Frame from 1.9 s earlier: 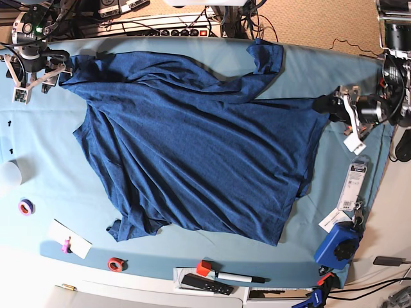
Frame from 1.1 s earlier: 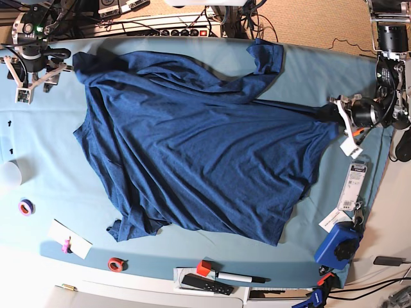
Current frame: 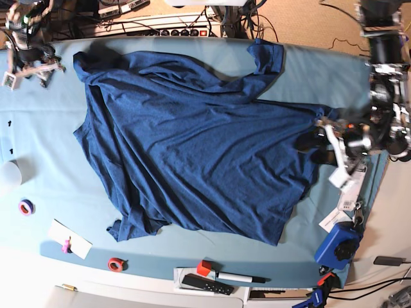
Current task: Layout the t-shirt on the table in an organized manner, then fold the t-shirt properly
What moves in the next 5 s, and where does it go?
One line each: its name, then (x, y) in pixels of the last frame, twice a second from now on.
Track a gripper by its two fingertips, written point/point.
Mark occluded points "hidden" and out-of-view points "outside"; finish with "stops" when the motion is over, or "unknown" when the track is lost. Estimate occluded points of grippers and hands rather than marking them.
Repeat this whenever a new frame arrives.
robot's left gripper: (313, 163)/(298, 151) (299, 159)/(284, 148) (300, 159)/(285, 148) (300, 159)/(285, 148) (300, 156)/(286, 145) (300, 160)/(285, 149) (300, 161)/(285, 149) (300, 161)/(285, 149) (300, 160)/(285, 147) stops
robot's right gripper: (52, 82)/(37, 75) (82, 140)/(72, 131) (102, 156)/(102, 156) (68, 172)/(67, 172) (54, 181)/(43, 178) (51, 177)/(35, 173) (80, 135)/(62, 136) (107, 65)/(87, 70) (89, 76)/(72, 71) (100, 71)/(90, 63) (103, 64)/(103, 64)

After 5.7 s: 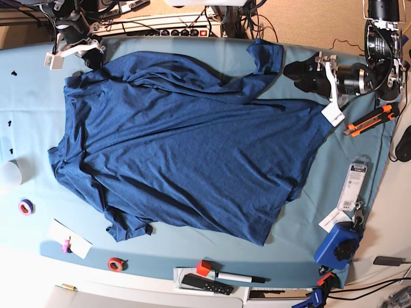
robot's left gripper: (297, 89)/(287, 79) (289, 68)/(280, 59) (273, 65)/(268, 60) (278, 64)/(277, 64) (276, 65)/(276, 64) (276, 65)/(276, 64) (276, 65)/(276, 65) (276, 77)/(276, 76) (276, 87)/(276, 86) stops
robot's right gripper: (103, 64)/(103, 64) (105, 65)/(105, 65) (108, 64)/(108, 64) (85, 56)/(85, 56) (110, 63)/(98, 61) (119, 71)/(115, 70) (127, 72)/(127, 72) (121, 66)/(121, 66) (132, 52)/(118, 54) (130, 71)/(120, 68) (125, 76)/(125, 76)

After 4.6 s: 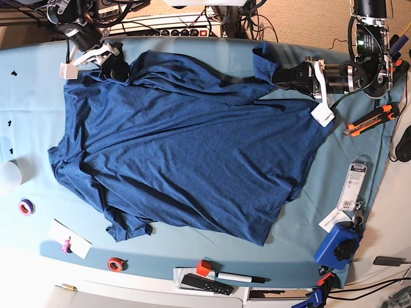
robot's left gripper: (276, 86)/(276, 86) (276, 87)/(276, 86) (277, 95)/(276, 95) (296, 121)/(296, 120) (302, 118)/(301, 117) (301, 101)/(289, 89) (292, 101)/(279, 88) (294, 101)/(293, 101) (265, 87)/(264, 87) (300, 128)/(300, 128) (346, 150)/(345, 150)
robot's right gripper: (130, 74)/(120, 71) (128, 76)/(128, 76) (130, 79)/(129, 79) (88, 78)/(88, 78) (84, 64)/(83, 64) (84, 64)/(83, 64) (84, 64)/(83, 64) (84, 64)/(83, 64) (84, 64)/(83, 64) (83, 68)/(83, 68) (85, 68)/(85, 68)

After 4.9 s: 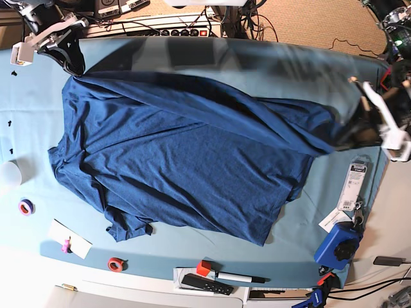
blue long-sleeved t-shirt: (187, 150) (189, 151) (187, 141) (187, 140) (187, 140) (187, 140) (187, 143) (187, 150) stops
robot's left gripper: (337, 148)/(337, 148) (378, 156)/(378, 156) (380, 158)/(380, 157) (321, 130)/(312, 121) (312, 91)/(301, 83) (287, 85)/(286, 84) (292, 104)/(291, 103) (311, 155)/(310, 153) (318, 154)/(317, 153) (322, 141)/(321, 140) (325, 138)/(324, 137)
robot's right gripper: (85, 68)/(85, 68) (84, 68)/(84, 68) (77, 75)/(76, 75) (96, 80)/(96, 80) (102, 80)/(102, 81) (102, 81)/(102, 81) (102, 80)/(102, 80) (82, 93)/(81, 93) (92, 95)/(91, 95) (93, 109)/(92, 109) (88, 119)/(88, 119)

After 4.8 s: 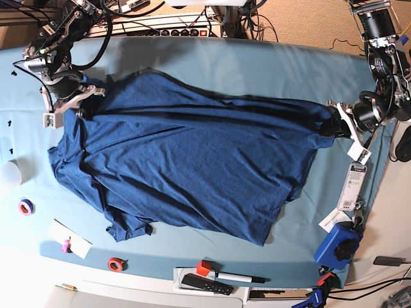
robot's left gripper: (325, 138)/(324, 138) (325, 136)/(324, 135) (325, 131)/(324, 130) (330, 132)/(319, 126) (357, 164)/(343, 157) (384, 181)/(369, 175) stops
robot's right gripper: (92, 111)/(92, 111) (91, 133)/(91, 133) (95, 140)/(94, 140) (102, 138)/(91, 137) (64, 141)/(53, 136) (47, 101)/(42, 94) (63, 105)/(59, 99) (67, 107)/(62, 99) (65, 105)/(61, 96) (81, 110)/(77, 102) (86, 105)/(84, 101)

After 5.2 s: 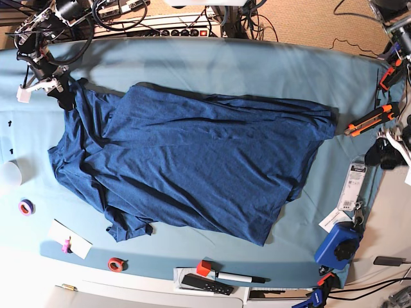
blue long-sleeved t-shirt: (188, 155) (188, 155) (188, 155) (188, 155) (187, 154) (186, 147) (184, 134) (183, 131) stops
robot's left gripper: (384, 172)/(370, 168) (362, 132)/(346, 131) (353, 120)/(341, 124) (326, 131)/(312, 133) (320, 120)/(318, 120) (329, 102)/(328, 102) (334, 85)/(333, 85) (338, 83)/(336, 83) (343, 89)/(334, 86) (350, 102)/(340, 100) (352, 150)/(342, 146)
robot's right gripper: (85, 103)/(85, 102) (84, 105)/(84, 104) (84, 105)/(84, 104) (84, 105)/(84, 104) (77, 109)/(77, 109) (62, 94)/(62, 94) (49, 83)/(48, 83) (47, 84)/(46, 84) (41, 91)/(38, 87) (24, 120)/(21, 117) (36, 145)/(33, 142)

